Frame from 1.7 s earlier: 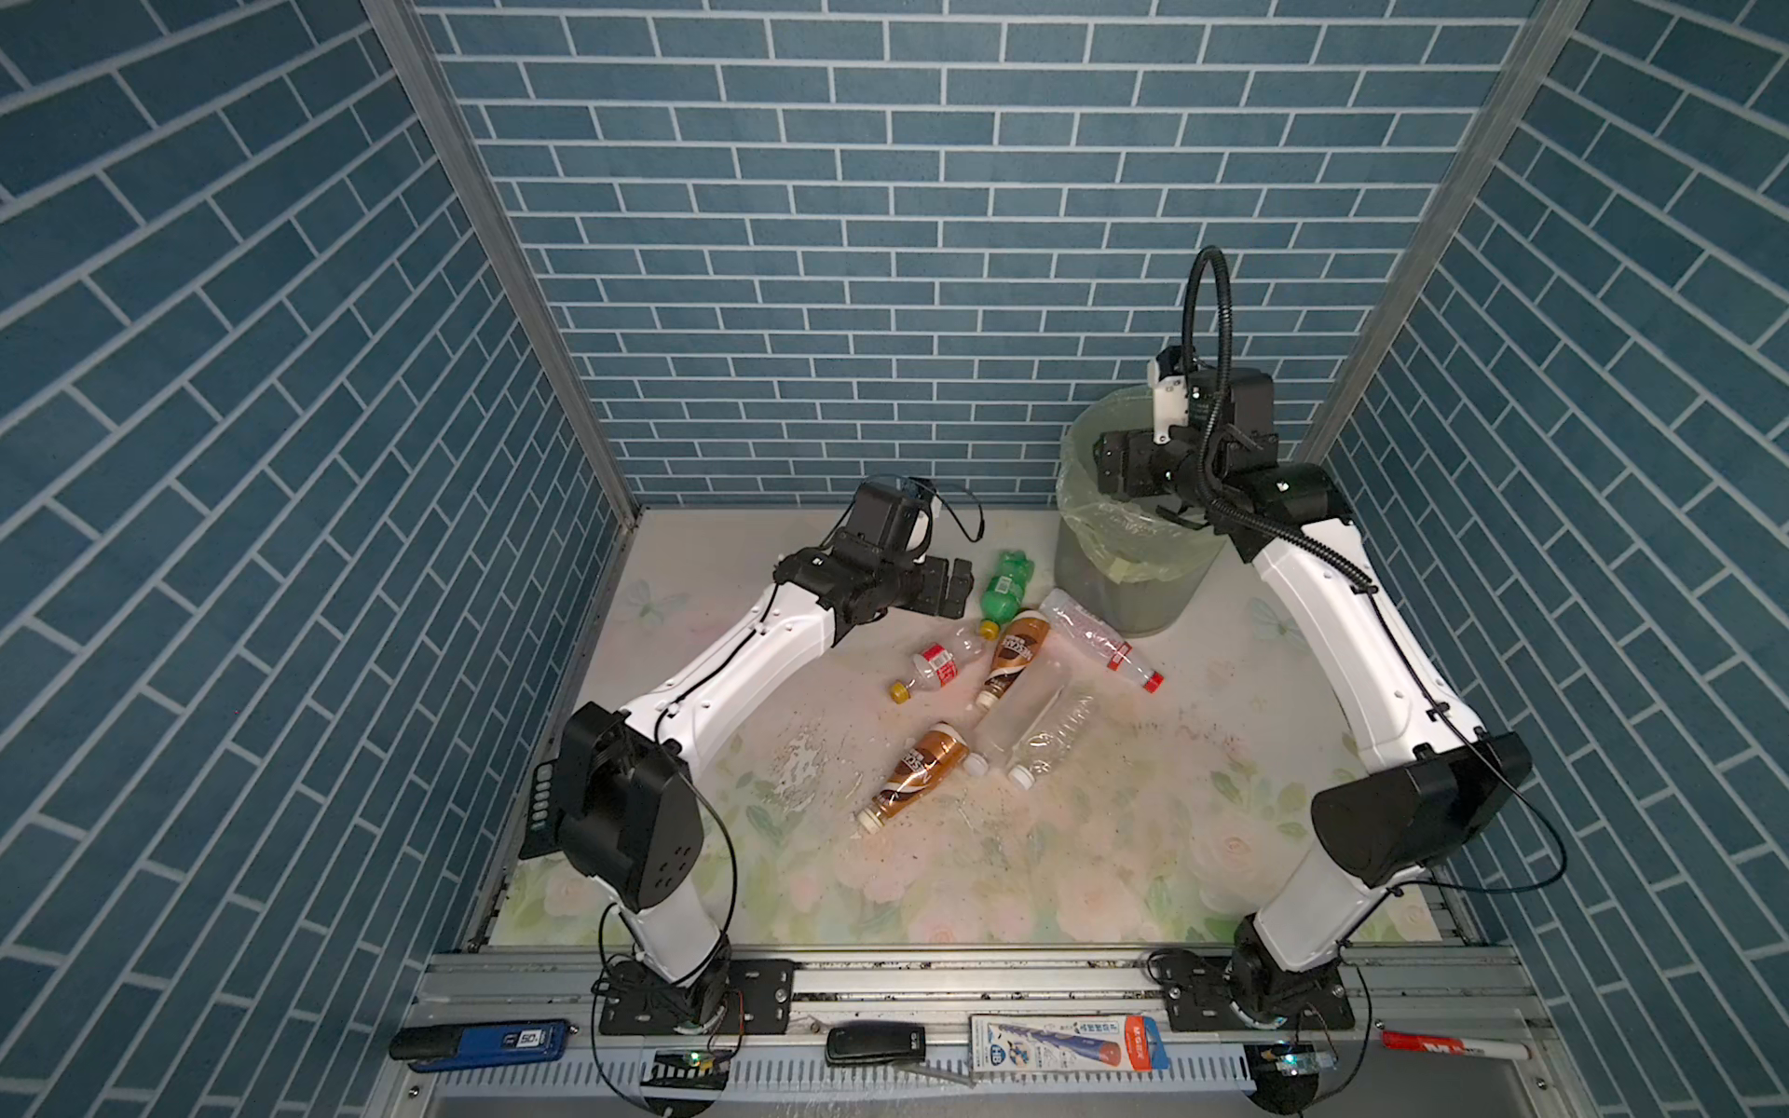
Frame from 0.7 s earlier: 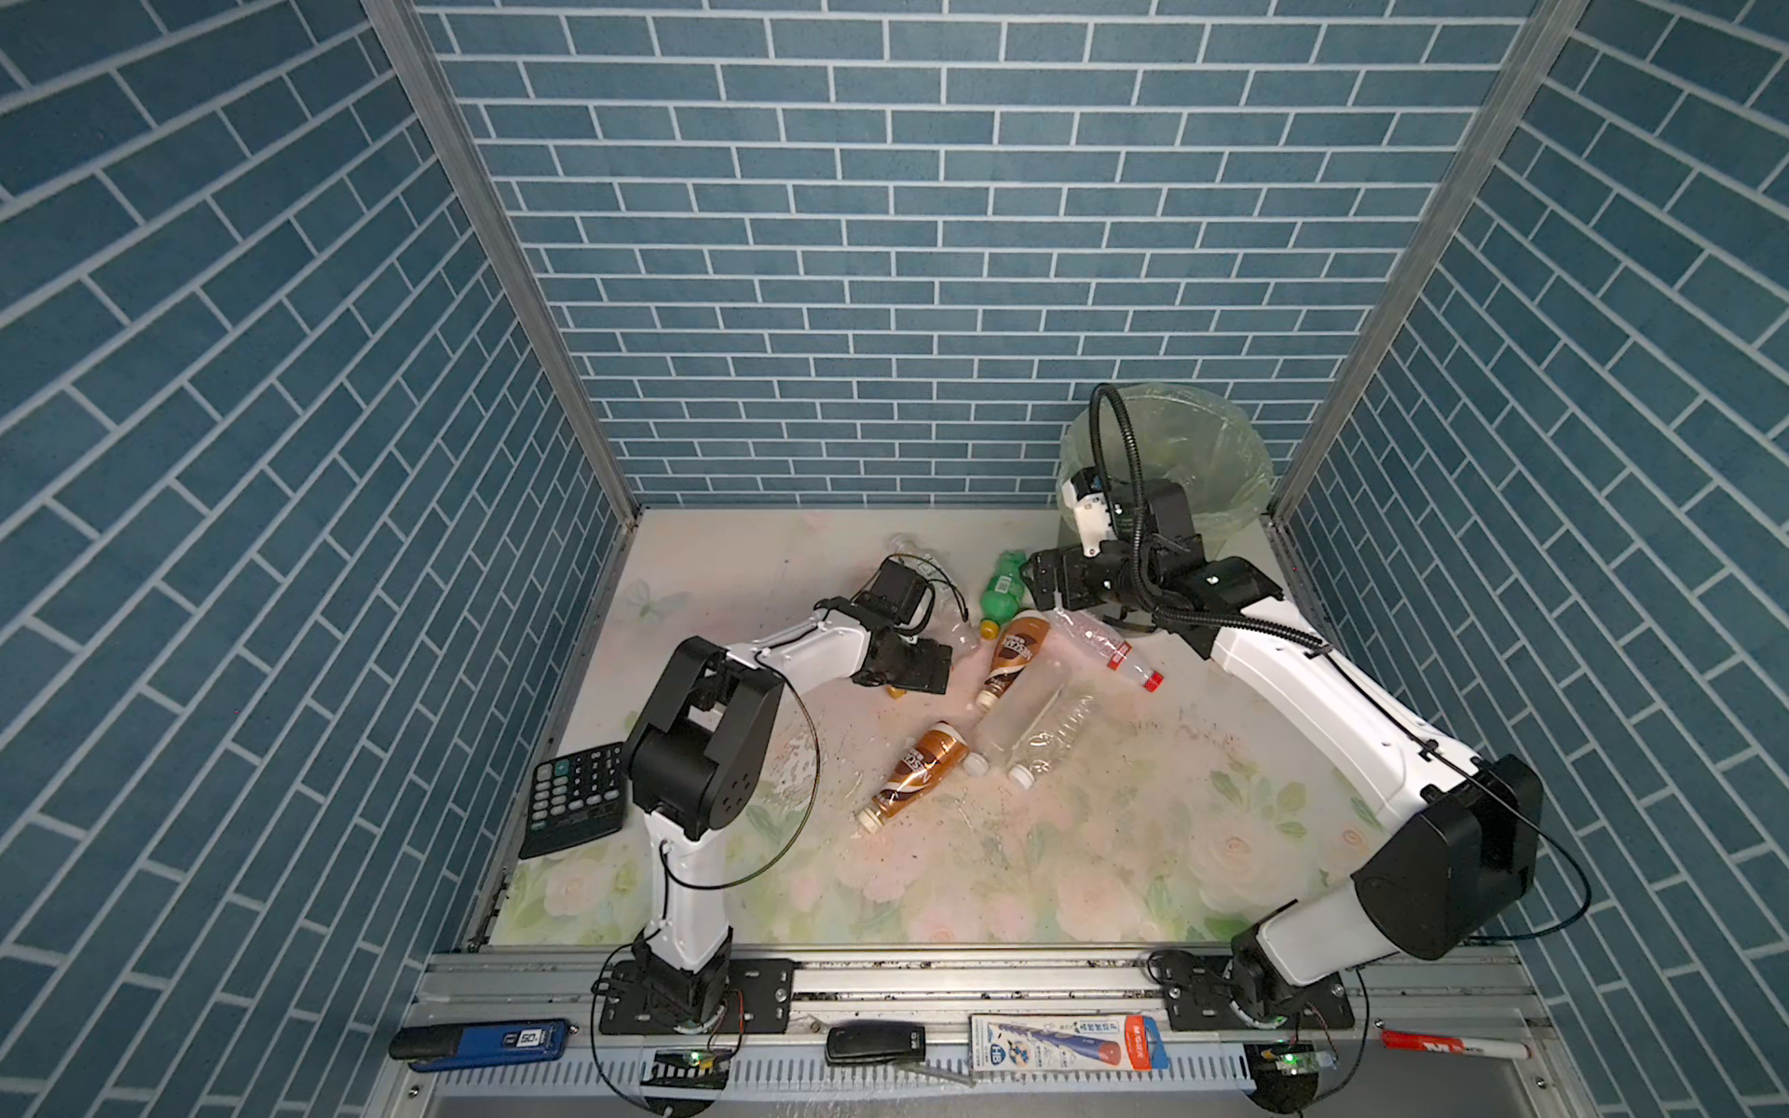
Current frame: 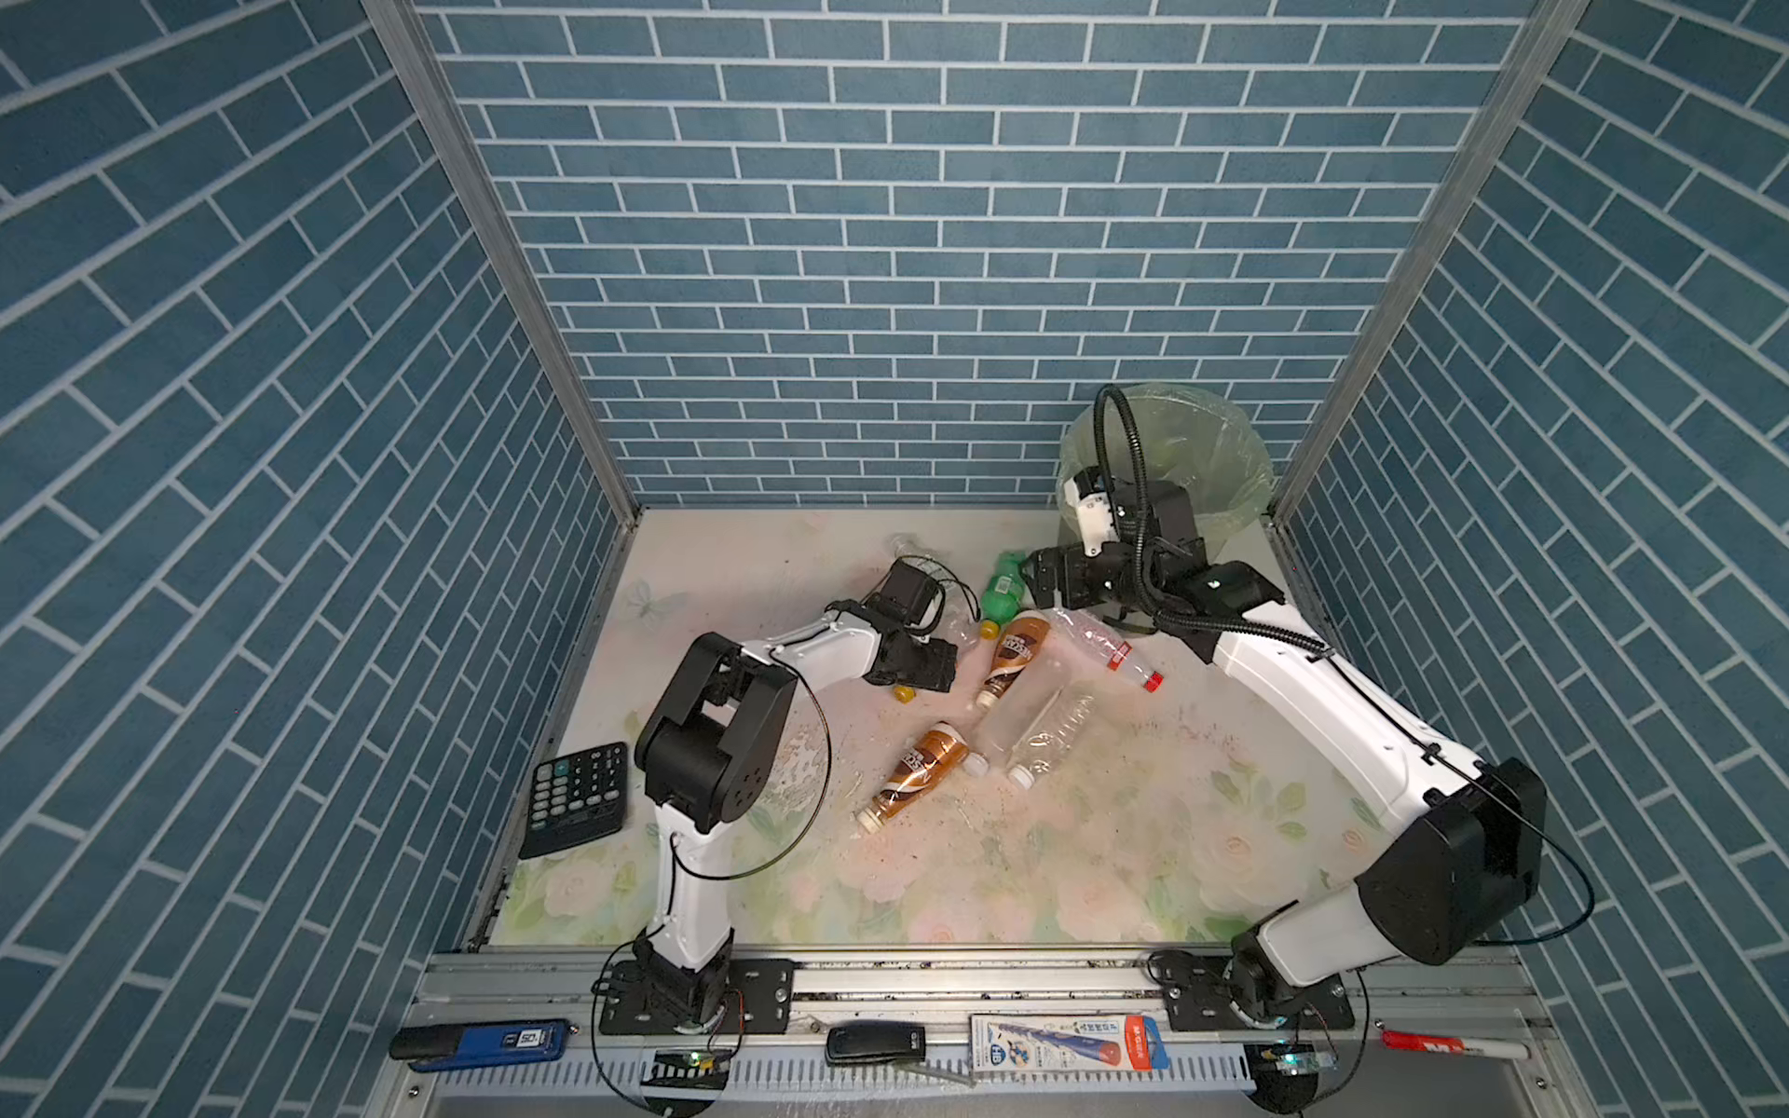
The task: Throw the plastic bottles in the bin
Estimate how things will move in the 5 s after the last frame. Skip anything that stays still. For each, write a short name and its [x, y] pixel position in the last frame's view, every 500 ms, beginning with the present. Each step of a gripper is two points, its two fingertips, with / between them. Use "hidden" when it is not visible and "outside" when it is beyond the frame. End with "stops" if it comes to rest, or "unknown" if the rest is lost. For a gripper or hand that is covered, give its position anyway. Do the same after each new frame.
red-label bottle with yellow cap: [945, 657] [945, 639] [945, 622] [952, 595] [958, 581] [960, 580] [966, 576] [986, 562] [1059, 505] [1228, 390] [1269, 392]
robot's left gripper: [912, 671]/[954, 677] [920, 676]/[955, 682] [920, 661]/[955, 665] [937, 609]/[971, 609] [942, 597]/[975, 595] [945, 602]/[978, 599] [944, 603]/[976, 600] [937, 598]/[981, 595] [946, 562]/[1008, 571] [1018, 498]/[1082, 523] [1025, 500]/[1089, 528]
robot's right gripper: [1022, 567]/[1087, 554] [1021, 567]/[1084, 555] [1026, 558]/[1088, 556] [1001, 548]/[1055, 558] [971, 553]/[1017, 568] [957, 534]/[993, 551] [943, 534]/[971, 548] [951, 530]/[979, 543] [1023, 462]/[1056, 473] [1261, 320]/[1320, 328] [1212, 324]/[1300, 335]

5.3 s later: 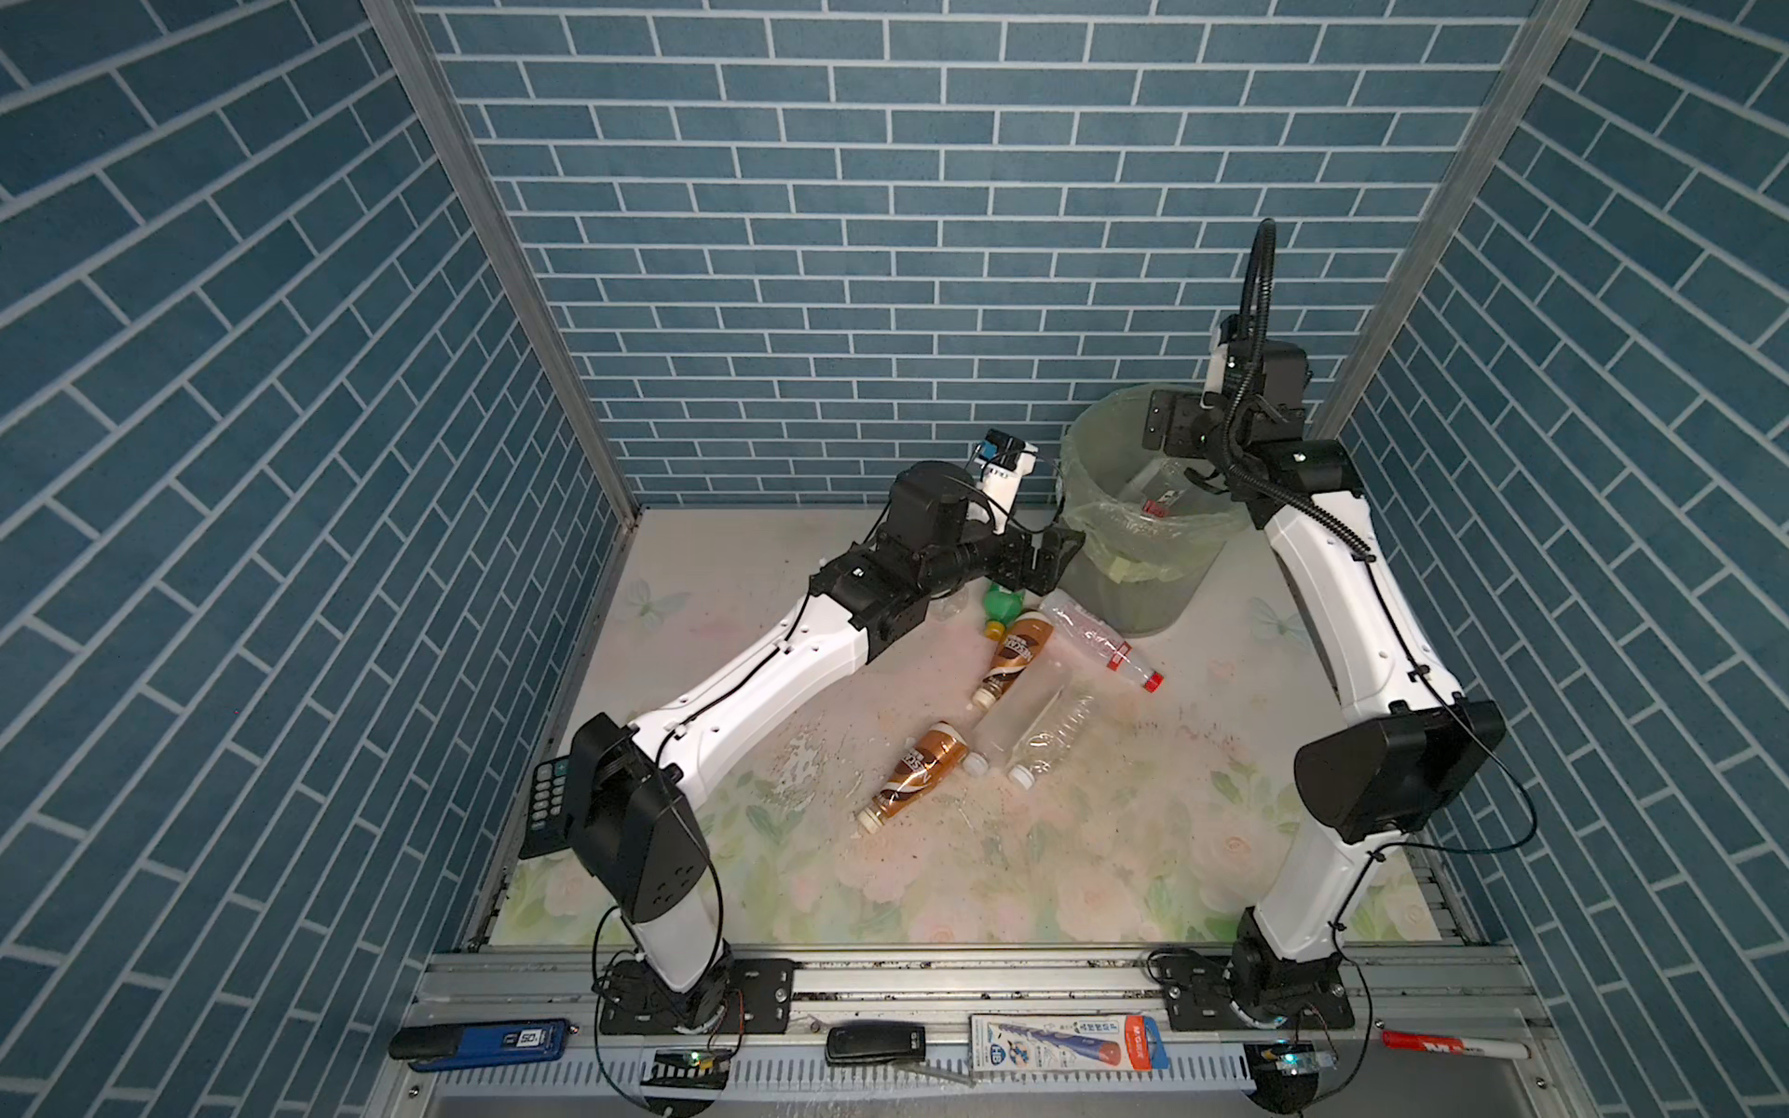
brown coffee bottle: [914, 774] [914, 774] [914, 774] [914, 774] [914, 774] [912, 775] [908, 766] [920, 713] [919, 709] [912, 706] [910, 685]
robot's left gripper: [1020, 511]/[1083, 539] [1017, 520]/[1080, 548] [974, 570]/[1038, 591] [906, 674]/[970, 684] [884, 737]/[941, 742] [889, 762]/[939, 769] [895, 764]/[931, 771] [903, 701]/[942, 706] [884, 710]/[933, 717] [881, 738]/[912, 744] [886, 736]/[910, 740]
robot's right gripper: [1155, 406]/[1234, 410] [1174, 375]/[1257, 382] [1129, 404]/[1211, 405] [1021, 538]/[1093, 520] [994, 628]/[1064, 608] [997, 633]/[1067, 616] [998, 637]/[1068, 620] [990, 634]/[1059, 619] [1007, 623]/[1075, 613] stops

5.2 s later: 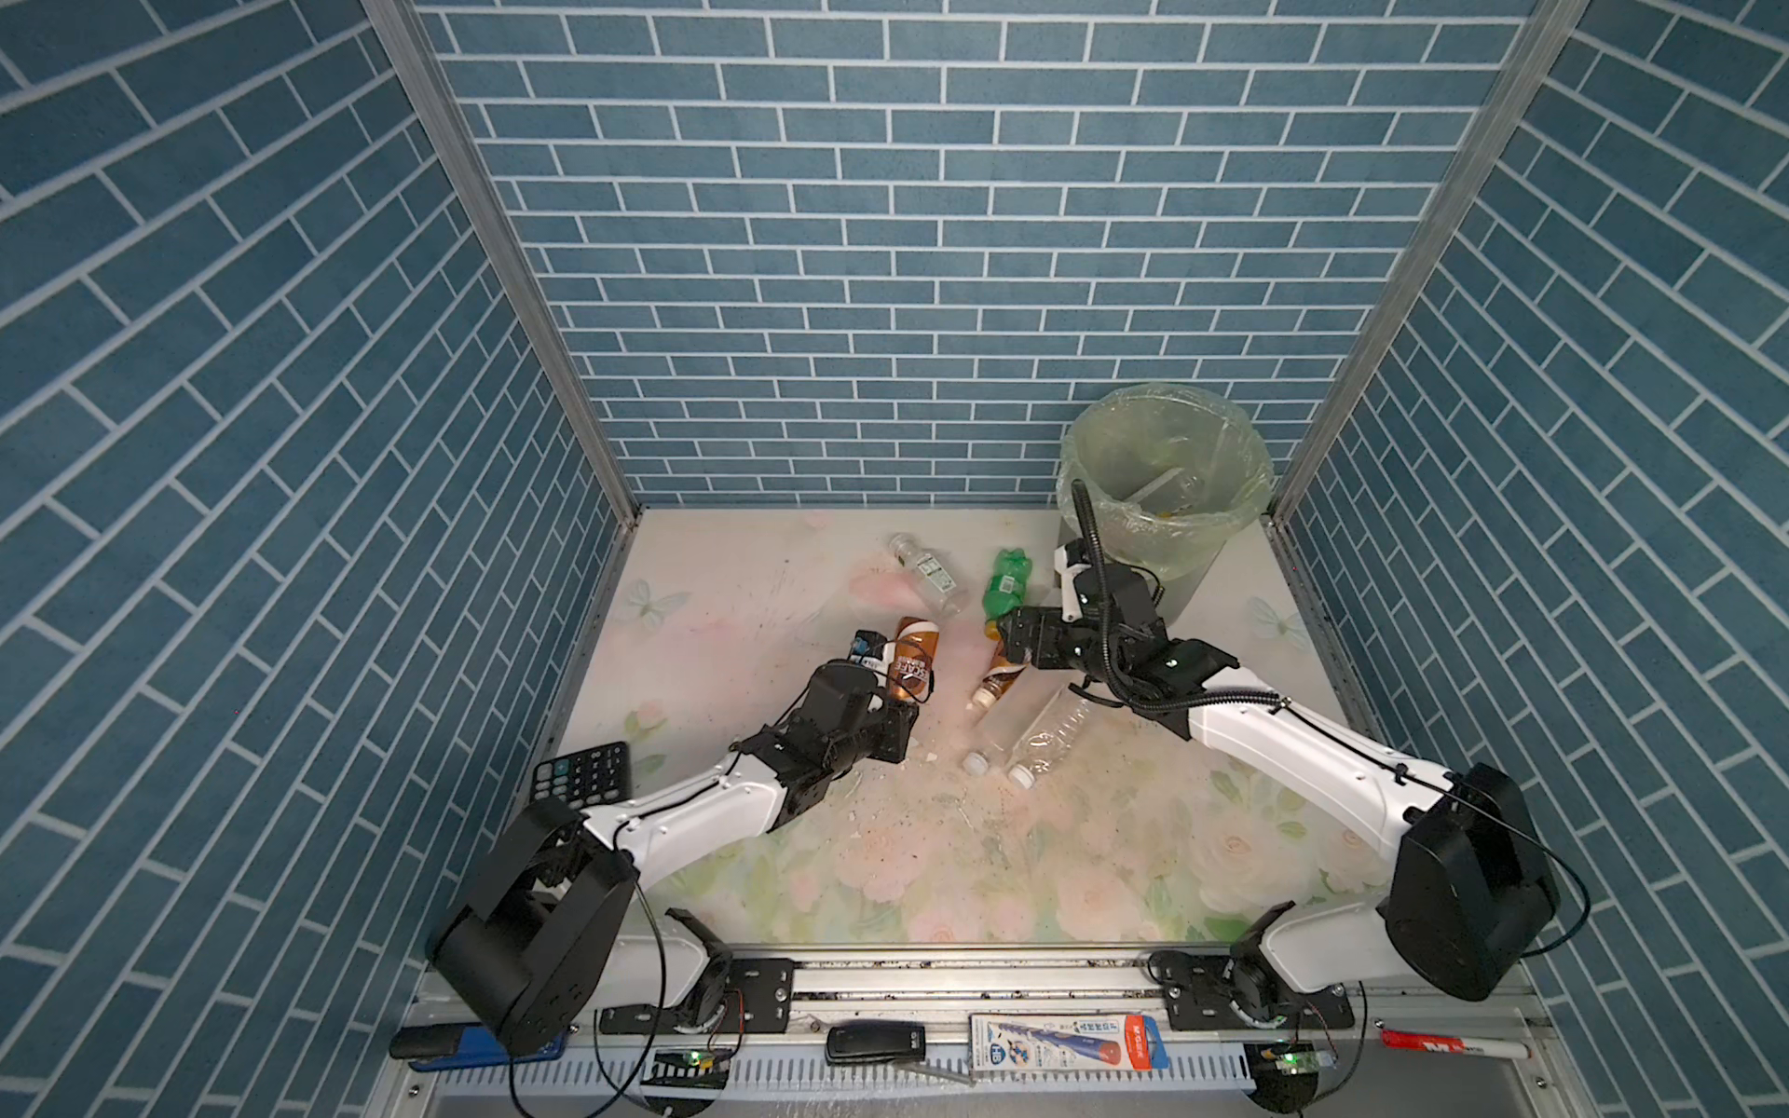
brown coffee bottle: [911, 671] [943, 620] [948, 618] [948, 618] [974, 592] [1100, 479] [1173, 434] [1171, 467] [1169, 500] hidden hidden
robot's left gripper: [893, 708]/[917, 712] [934, 655]/[956, 660] [937, 658]/[960, 663] [936, 657]/[960, 663] [915, 640]/[972, 652] [938, 558]/[1000, 569] [987, 522]/[1047, 532] [988, 532]/[1048, 543] [990, 540]/[1049, 551] [975, 556]/[1034, 562] [890, 587]/[942, 563]
robot's right gripper: [1000, 621]/[1063, 623] [965, 598]/[1017, 605] [937, 593]/[979, 604] [937, 592]/[962, 600] [953, 586]/[979, 593] [1068, 437]/[1100, 441] [1295, 305]/[1347, 309] [1170, 396]/[1249, 397] [1206, 355]/[1296, 360] [1150, 421]/[1230, 422] [1036, 507]/[1106, 493]

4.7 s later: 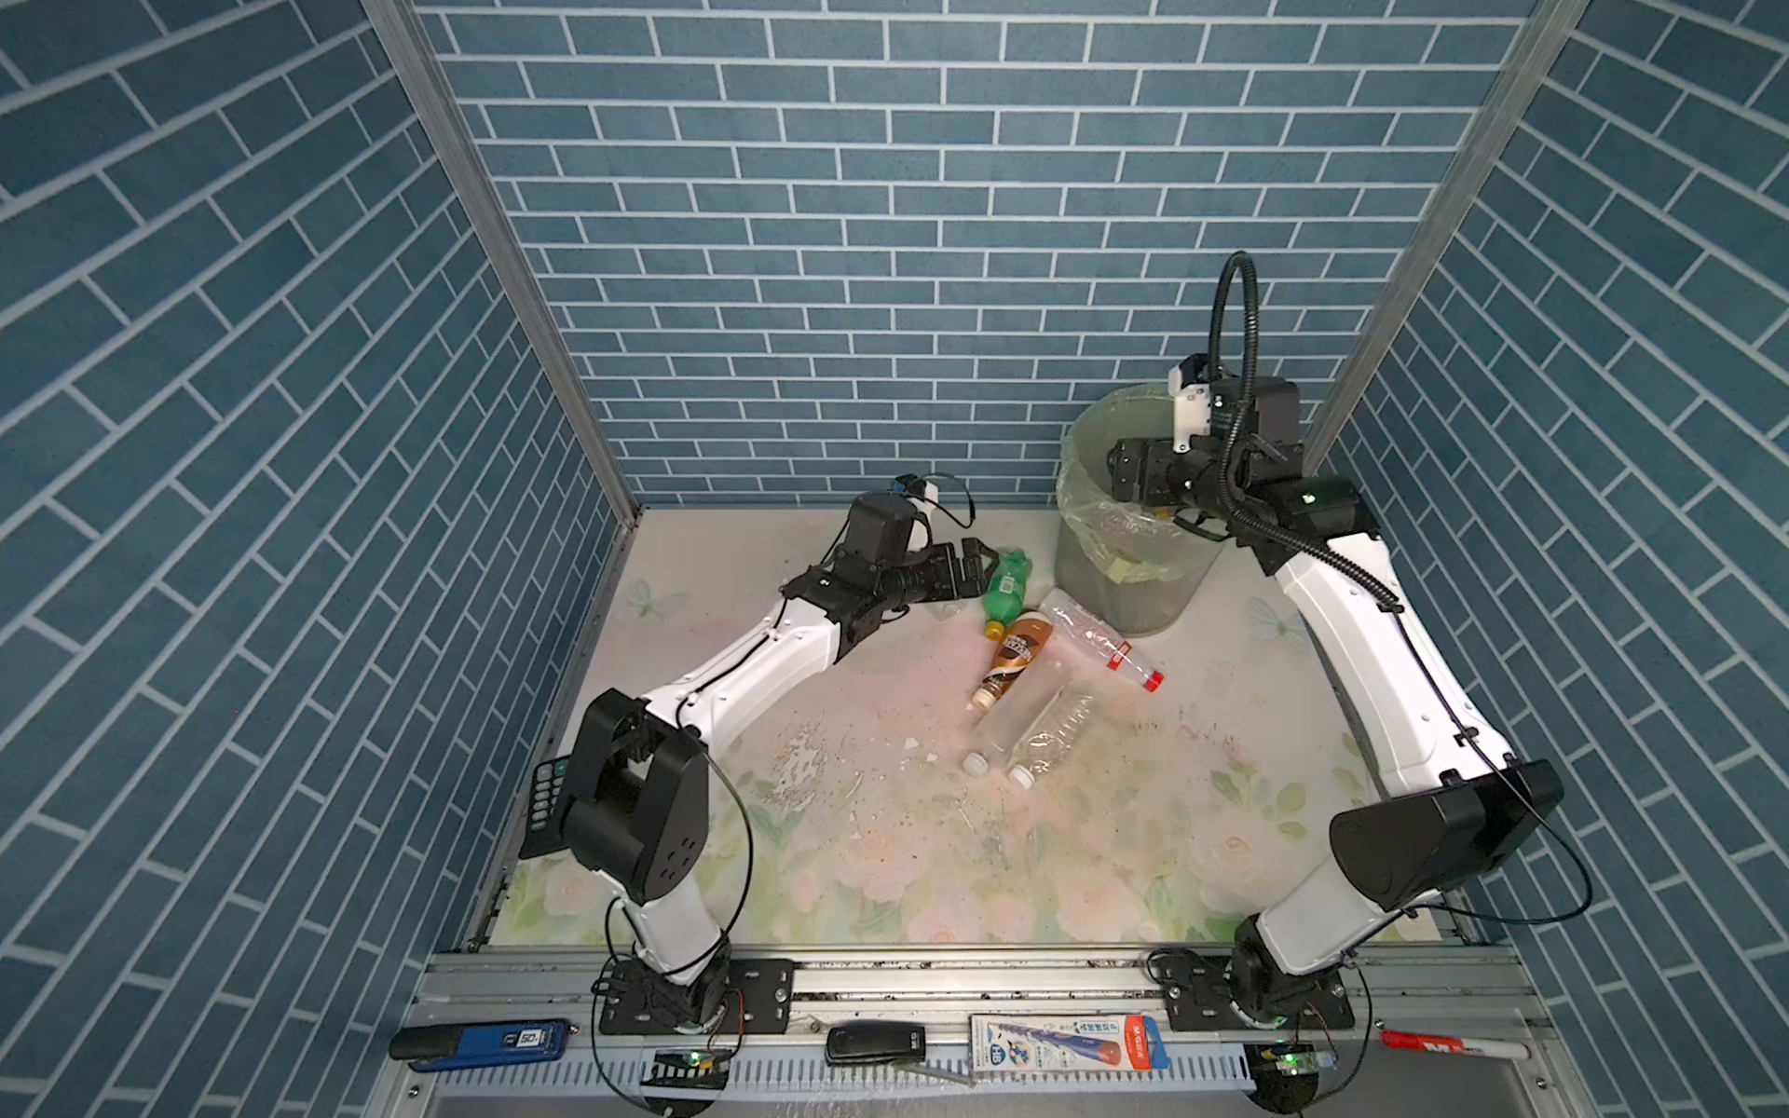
clear bottle with pale green label: hidden [928, 573] [928, 573] [926, 577] [924, 580] [922, 580] [923, 577] [925, 571] [928, 539] [954, 539] [959, 539]
robot's left gripper: [938, 566]/[996, 558] [888, 589]/[937, 561] [903, 578]/[953, 555] [907, 596]/[958, 583] [900, 607]/[949, 601] [910, 600]/[944, 597] [907, 612]/[939, 606] [913, 619]/[939, 608] [918, 585]/[943, 576] [940, 590]/[966, 585] [944, 592]/[972, 587]
robot's right gripper: [1107, 458]/[1184, 454] [1002, 541]/[1068, 526] [1000, 550]/[1066, 536] [1000, 554]/[1065, 540] [1003, 555]/[1067, 542] [1005, 554]/[1070, 543] [1000, 555]/[1065, 546] [986, 560]/[1047, 560] [948, 530]/[1002, 539] [930, 541]/[976, 554] [933, 545]/[962, 554]

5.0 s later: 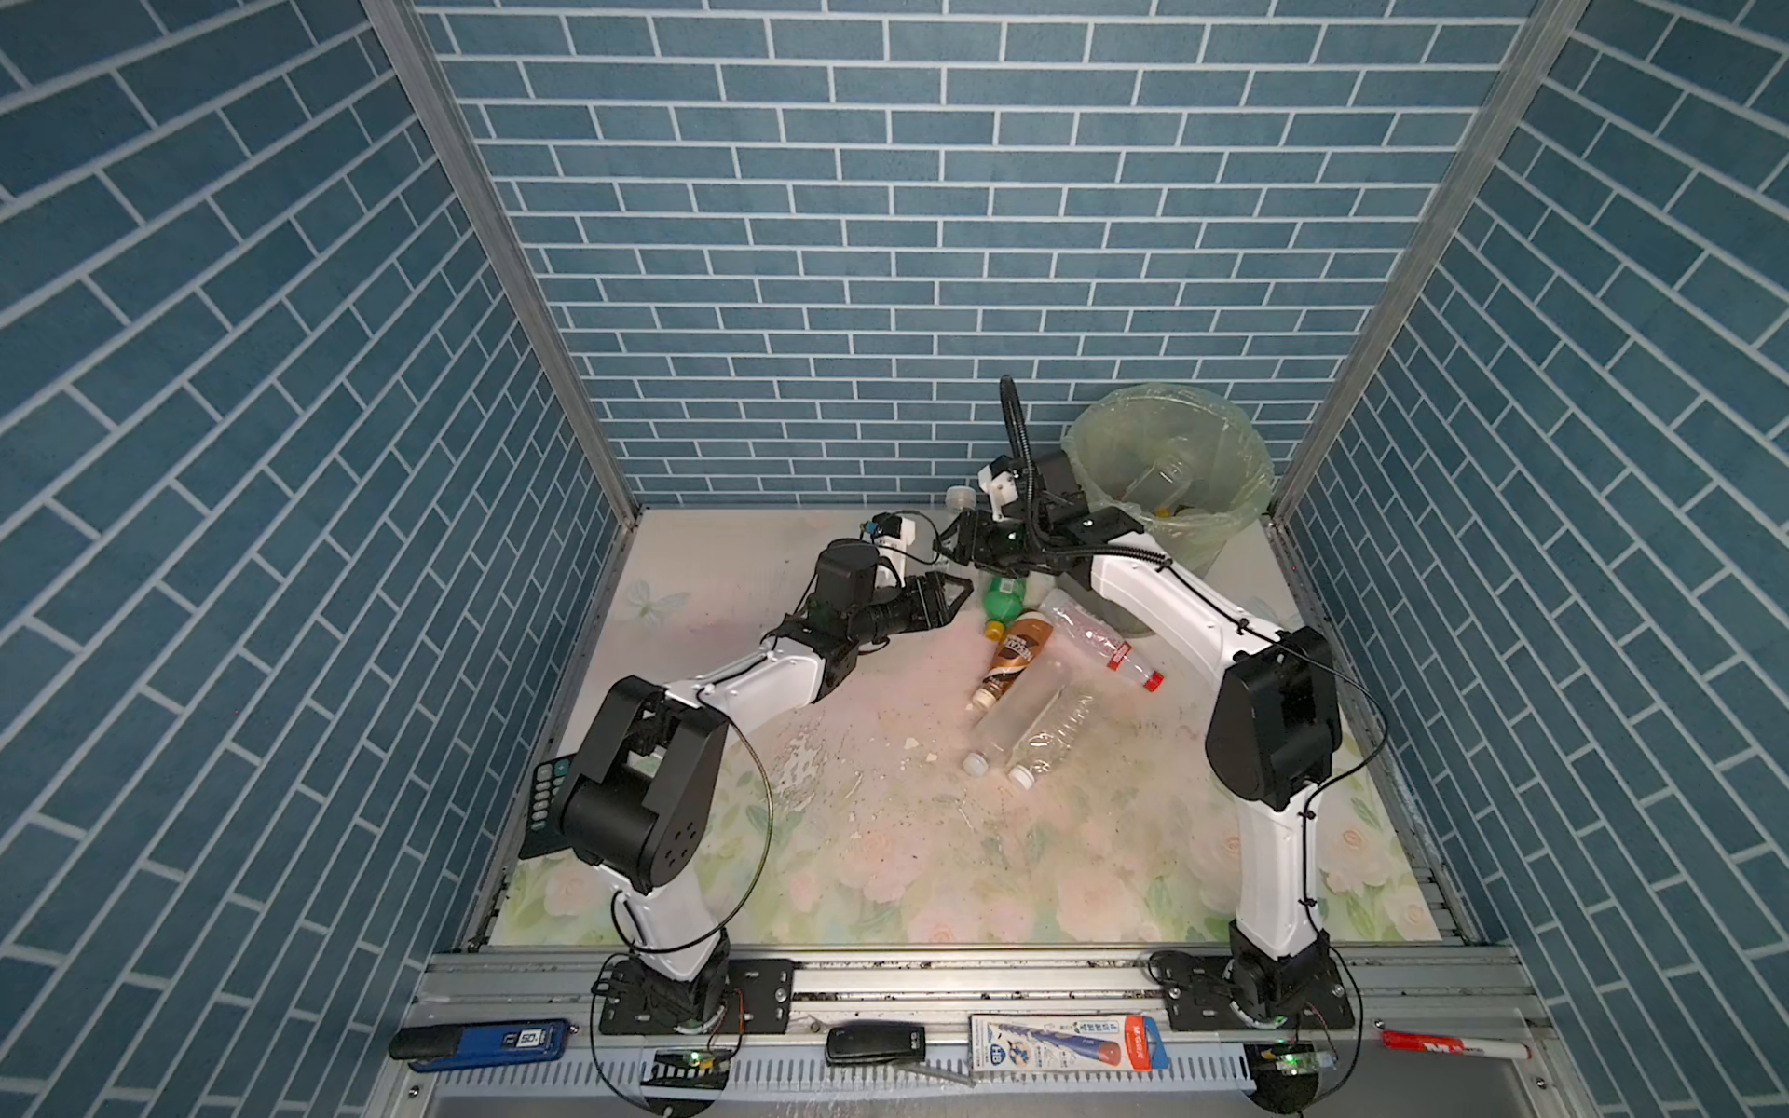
clear bottle with pale green label: [959, 539] [1028, 474] [1096, 408] [1145, 400] [1163, 478] [1157, 489] [1157, 489] hidden [1157, 489] stops
robot's left gripper: [944, 592]/[972, 587] [937, 594]/[977, 589] [950, 576]/[1001, 576] [1009, 519]/[1064, 535] [1010, 529]/[1065, 545] [1003, 546]/[1059, 562] [1000, 549]/[1056, 565] [963, 604]/[1022, 618] [935, 686]/[998, 710] [952, 713]/[1013, 751] [958, 712]/[1014, 749]
robot's right gripper: [933, 545]/[962, 554] [940, 547]/[969, 555] [997, 462]/[1030, 467] [1214, 317]/[1269, 317] [1213, 311]/[1310, 310] [1161, 382]/[1253, 374] [1166, 377]/[1259, 369] [1068, 446]/[1153, 420] [1036, 583]/[1114, 559] [1085, 636]/[1166, 622] [1097, 668]/[1176, 657]

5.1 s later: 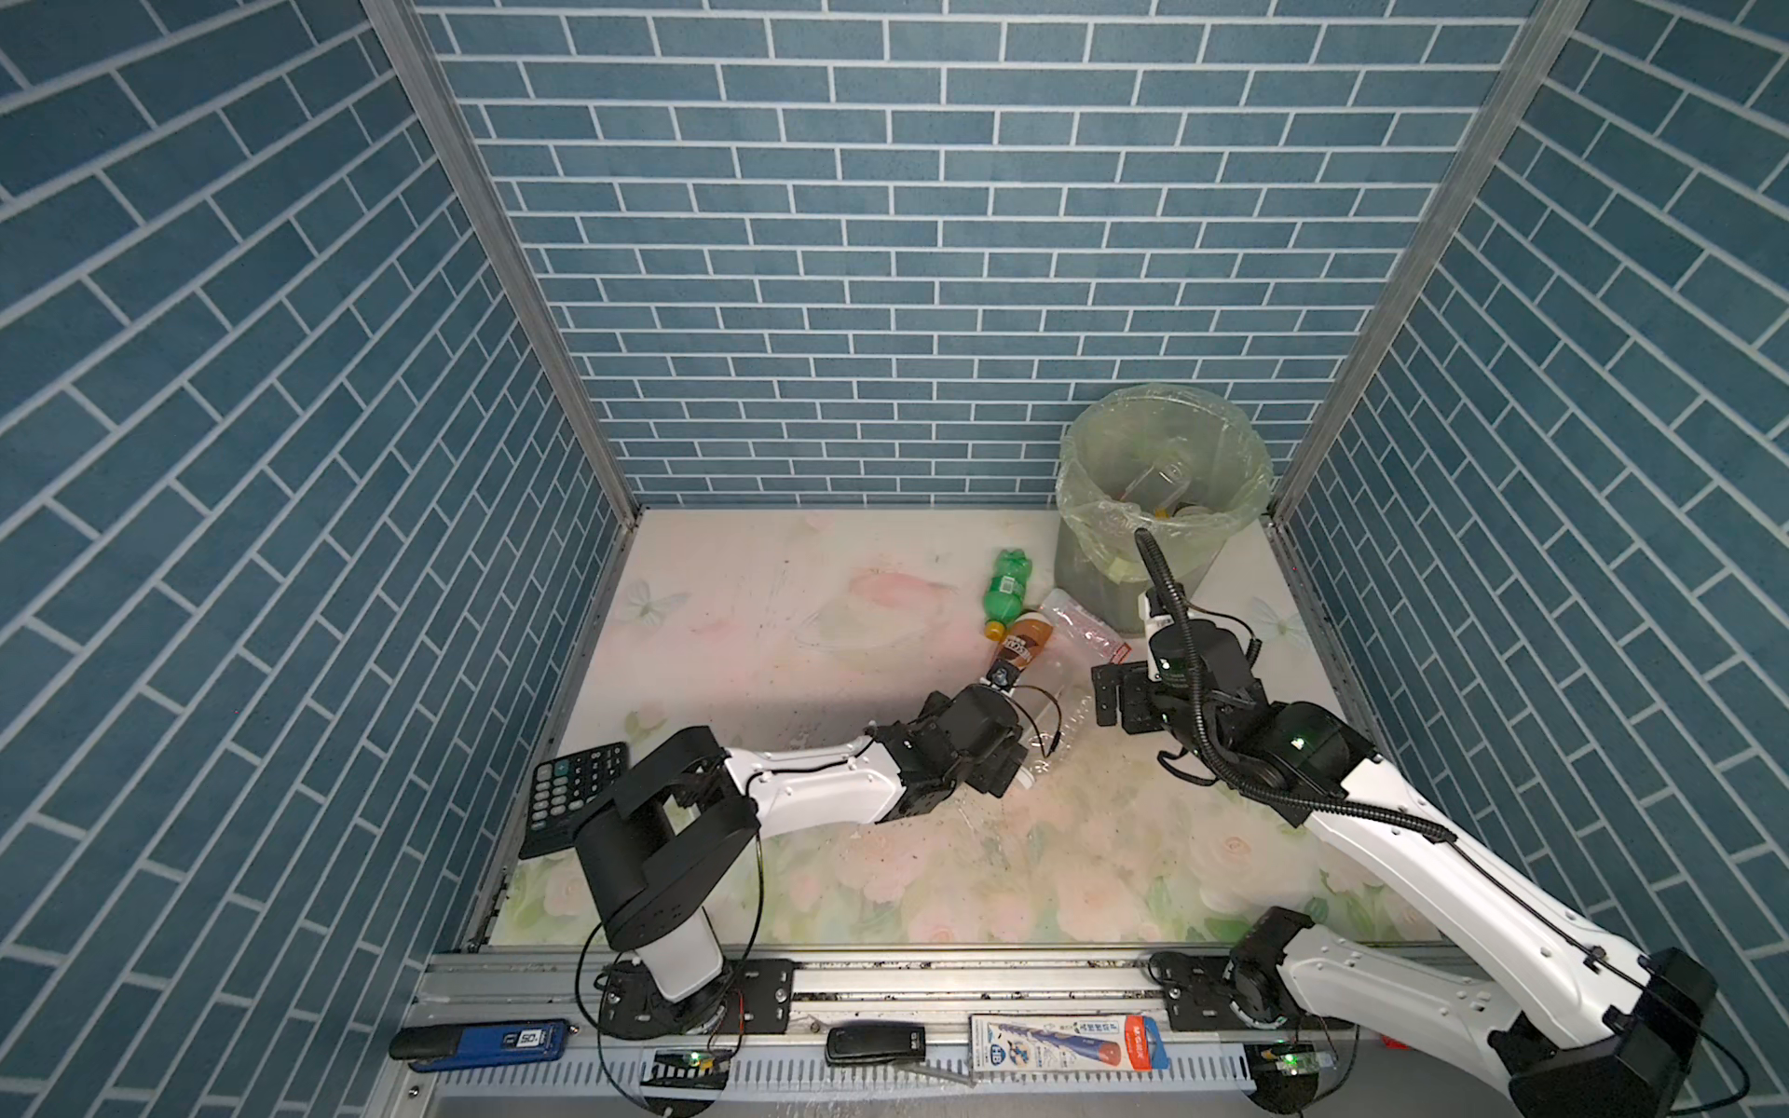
green bottle with yellow cap: [1006, 590] [1006, 590] [1006, 590] [1005, 590] [997, 585] [969, 569] [924, 545] [887, 526] [867, 509] stops
brown coffee bottle: [1012, 660] [1012, 660] [1012, 660] [1012, 659] [997, 652] [965, 640] [940, 625] stops
frosted clear bottle with white cap: [1015, 716] [1015, 716] [1020, 710] [1023, 707] [1011, 705] [983, 702] [961, 704] stops
robot's left gripper: [957, 712]/[1013, 749] [959, 713]/[1010, 747] [972, 720]/[1016, 749] [983, 726]/[1018, 750] [986, 726]/[1020, 747] [931, 722]/[967, 739] [916, 723]/[953, 738] [922, 706]/[982, 725] [849, 528]/[907, 518] [814, 523]/[861, 502] [818, 526]/[863, 509]
robot's right gripper: [1096, 671]/[1175, 662] [1099, 678]/[1175, 674] [1099, 680]/[1174, 680] [1099, 687]/[1172, 689] [1101, 684]/[1173, 686] [1092, 684]/[1162, 686] [1082, 683]/[1150, 686] [1071, 677]/[1139, 679] [1069, 639]/[1136, 644] [1058, 622]/[1122, 628] [1049, 602]/[1111, 610]

